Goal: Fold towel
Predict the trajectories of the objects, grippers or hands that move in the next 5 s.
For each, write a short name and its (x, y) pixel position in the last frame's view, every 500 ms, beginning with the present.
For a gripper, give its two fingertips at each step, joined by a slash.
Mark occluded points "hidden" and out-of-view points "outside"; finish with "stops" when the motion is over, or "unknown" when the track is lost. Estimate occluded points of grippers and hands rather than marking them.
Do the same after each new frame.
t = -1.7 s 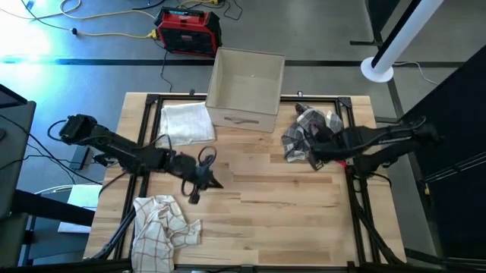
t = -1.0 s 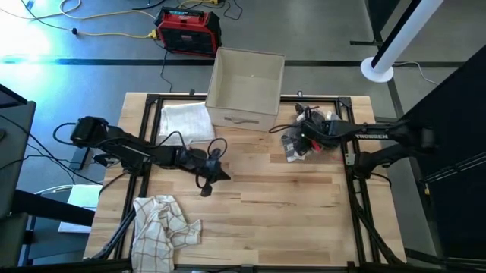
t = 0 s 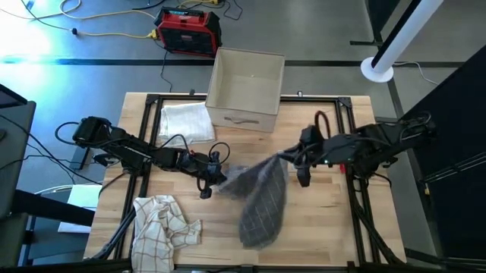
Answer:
grey checked towel: (258, 194) (263, 189) (267, 185) (270, 184) (271, 186) (272, 187) (273, 188) stops
left gripper: (228, 180)/(228, 179) (228, 181)/(228, 180) (228, 182)/(228, 181) (227, 182)/(227, 181) (225, 183)/(225, 181) (223, 185)/(223, 184) (220, 187)/(220, 186) (219, 188)/(219, 187) (219, 190)/(219, 188) (216, 199)/(217, 196) (213, 209)/(215, 204)
right gripper: (278, 155)/(279, 153) (291, 180)/(292, 177) (304, 204)/(305, 201) (311, 218)/(313, 213) (300, 215)/(303, 206) (273, 205)/(276, 196) (247, 196)/(249, 187) (241, 187)/(243, 180) (252, 182)/(254, 177) (273, 193)/(278, 182) (293, 203)/(301, 187)

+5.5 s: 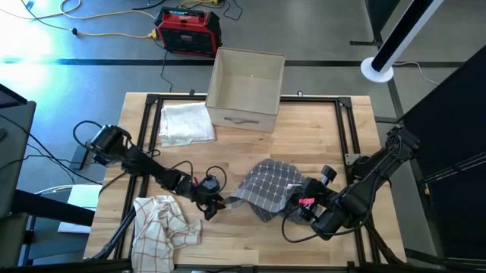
grey checked towel: (270, 191) (270, 191) (270, 191) (267, 187) (260, 192) stops
left gripper: (225, 208)/(224, 199) (230, 210)/(229, 206) (226, 206)/(226, 204) (208, 152)/(208, 150) (195, 155)/(195, 154) (207, 180)/(207, 178) stops
right gripper: (289, 199)/(297, 187) (292, 194)/(295, 189) (292, 192)/(294, 188) (299, 179)/(300, 176) (308, 198)/(310, 195) (292, 212)/(296, 207) (285, 212)/(294, 205) (283, 206)/(291, 201) (280, 202)/(286, 198) (278, 214)/(285, 209) (276, 230)/(286, 222)

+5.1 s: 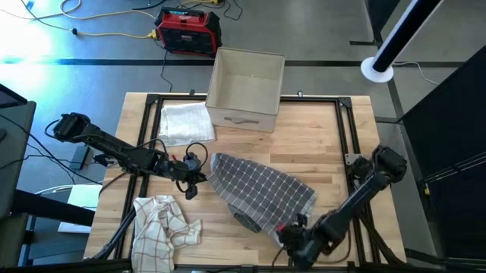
grey checked towel: (262, 194) (262, 194) (262, 194) (261, 194) (260, 193) (254, 193) (257, 192) (260, 171) (250, 150) (249, 161) (248, 172)
left gripper: (208, 180)/(208, 179) (207, 181)/(207, 180) (207, 182)/(207, 180) (205, 183)/(205, 182) (206, 178)/(206, 177) (203, 163)/(203, 161) (198, 149)/(198, 148) (185, 137)/(182, 134) (160, 108)/(159, 105) (157, 123)/(156, 119) (154, 137)/(153, 132)
right gripper: (276, 233)/(286, 225) (271, 242)/(286, 236) (270, 240)/(283, 231) (271, 234)/(277, 229) (277, 224)/(279, 222) (289, 205)/(291, 202) (310, 178)/(311, 175) (323, 138)/(325, 135) (340, 111)/(342, 108) (353, 137)/(355, 134) (367, 163)/(368, 159)

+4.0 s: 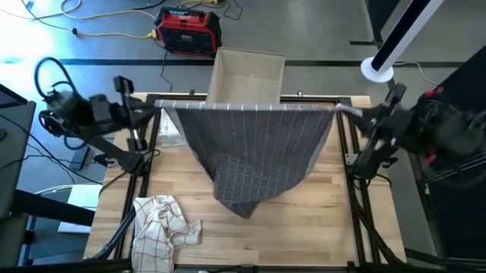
grey checked towel: (250, 150) (249, 161) (248, 172) (253, 178) (276, 167) (278, 170) (260, 155) (237, 167) (214, 178) (204, 185) (211, 185)
left gripper: (160, 108)/(159, 105) (157, 123)/(156, 119) (154, 137)/(153, 132) (153, 139)/(152, 134) (166, 106)/(163, 101) (189, 111)/(188, 108) (186, 119)/(185, 115) (191, 131)/(190, 126) (196, 143)/(196, 138) (201, 147)/(201, 143) (204, 145)/(204, 141)
right gripper: (340, 111)/(342, 108) (353, 137)/(355, 134) (367, 163)/(368, 159) (383, 170)/(385, 166) (402, 116)/(403, 112) (380, 118)/(382, 115) (377, 145)/(377, 141) (372, 163)/(373, 158) (367, 182)/(368, 176) (341, 190)/(342, 185) (297, 186)/(297, 181)

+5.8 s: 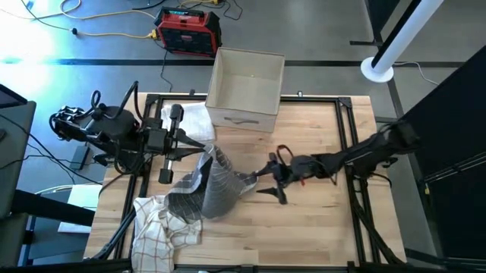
grey checked towel: (210, 186) (209, 186) (208, 187) (208, 187) (208, 187) (208, 187) (209, 187) (216, 185) (229, 183) (241, 180) (256, 183)
left gripper: (205, 150)/(205, 146) (205, 150)/(205, 146) (205, 151)/(205, 147) (206, 152)/(206, 147) (206, 152)/(206, 147) (206, 152)/(206, 147) (206, 152)/(206, 148) (207, 154)/(207, 150) (208, 158)/(209, 154) (210, 161)/(210, 158) (224, 171)/(225, 168)
right gripper: (256, 192)/(254, 175) (243, 205)/(238, 177) (237, 211)/(235, 177) (238, 208)/(236, 178) (241, 206)/(237, 179) (242, 204)/(238, 183) (241, 202)/(240, 188) (257, 190)/(256, 181) (283, 173)/(283, 167) (310, 155)/(310, 153) (314, 171)/(313, 169)

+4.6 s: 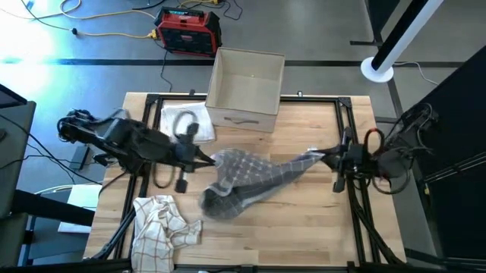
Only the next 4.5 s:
grey checked towel: (249, 180) (258, 184) (263, 187) (263, 187) (263, 187) (263, 187) (263, 188) stops
left gripper: (215, 165)/(216, 162) (226, 172)/(228, 169) (232, 184)/(236, 177) (225, 188)/(232, 178) (222, 194)/(229, 184) (223, 200)/(227, 193) (219, 200)/(221, 197) (219, 205)/(221, 201) (216, 210)/(221, 197) (218, 209)/(224, 195)
right gripper: (313, 153)/(313, 151) (314, 176)/(313, 173) (314, 190)/(313, 187) (314, 188)/(313, 184) stops

